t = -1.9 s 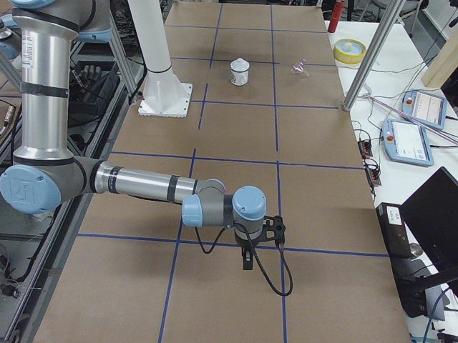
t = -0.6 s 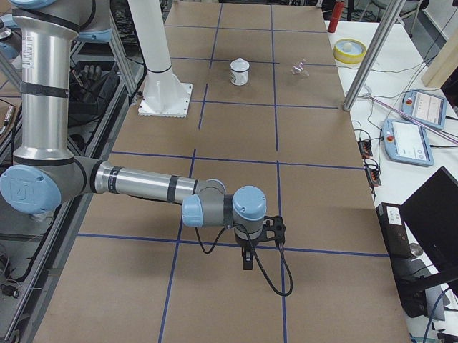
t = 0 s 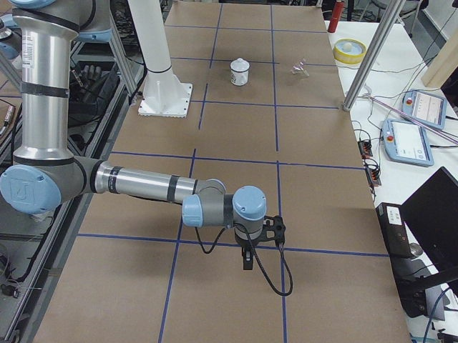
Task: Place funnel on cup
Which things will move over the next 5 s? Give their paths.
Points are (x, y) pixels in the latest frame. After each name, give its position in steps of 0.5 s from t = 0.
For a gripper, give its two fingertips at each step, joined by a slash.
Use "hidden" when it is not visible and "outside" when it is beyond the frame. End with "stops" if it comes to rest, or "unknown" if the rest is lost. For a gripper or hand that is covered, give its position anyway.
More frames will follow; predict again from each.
white cup lid: (240, 64) (240, 64) (240, 64) (240, 64) (240, 64) (240, 64) (240, 64) (240, 64) (241, 57) (240, 53) (236, 56)
robot's left gripper: outside/(272, 2) (265, 22)/(263, 26) (253, 42)/(254, 47) (246, 54)/(248, 62) (243, 58)/(245, 66) (241, 60)/(242, 67) (241, 61)/(241, 68) (241, 64)/(241, 67) (242, 53)/(242, 56) (239, 36)/(238, 38) (235, 49)/(234, 51)

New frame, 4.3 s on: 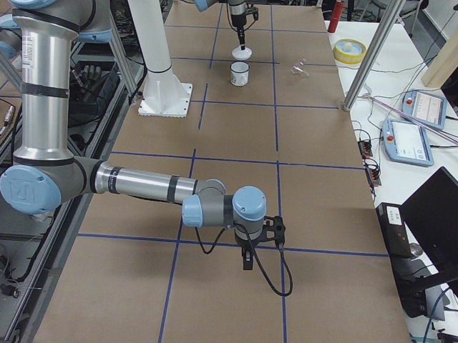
white cup lid: (242, 52) (237, 55) (233, 58) (228, 61) stops
robot's left gripper: (242, 39)/(241, 42) (237, 42)/(236, 44) (231, 56)/(231, 58) (230, 59)/(229, 62) (229, 61)/(228, 64) (230, 60)/(228, 64) (238, 50)/(237, 56) (256, 42)/(259, 43) (273, 49)/(282, 45) (290, 60)/(301, 54) (296, 66)/(306, 61)

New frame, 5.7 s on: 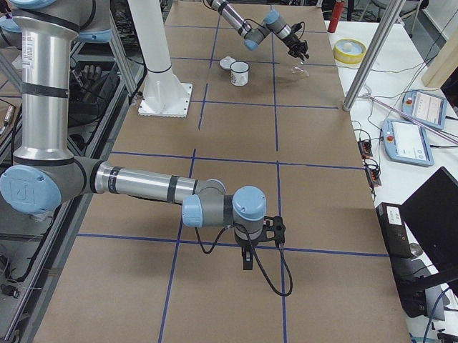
clear glass funnel: (300, 69) (302, 59) (305, 50) (283, 44) (253, 40) (242, 53) (241, 59) (241, 62) stops
robot's left gripper: (305, 62)/(307, 61) (309, 57)/(309, 56) (305, 42)/(306, 41) (283, 32)/(283, 32) (258, 41)/(259, 41) (246, 60)/(247, 60) (245, 69)/(245, 69) (245, 71)/(245, 71) (243, 72)/(243, 73) (241, 62)/(244, 70) (259, 32)/(259, 39)

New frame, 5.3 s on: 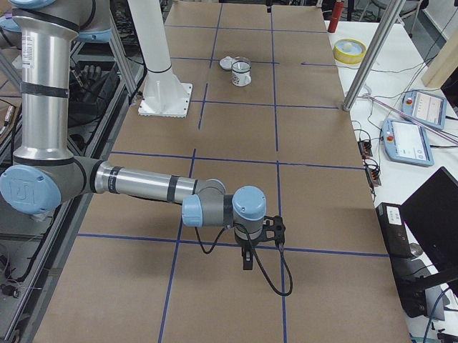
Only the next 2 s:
robot's left gripper: (269, 11)/(268, 18) outside/(265, 0) outside/(257, 2) stops

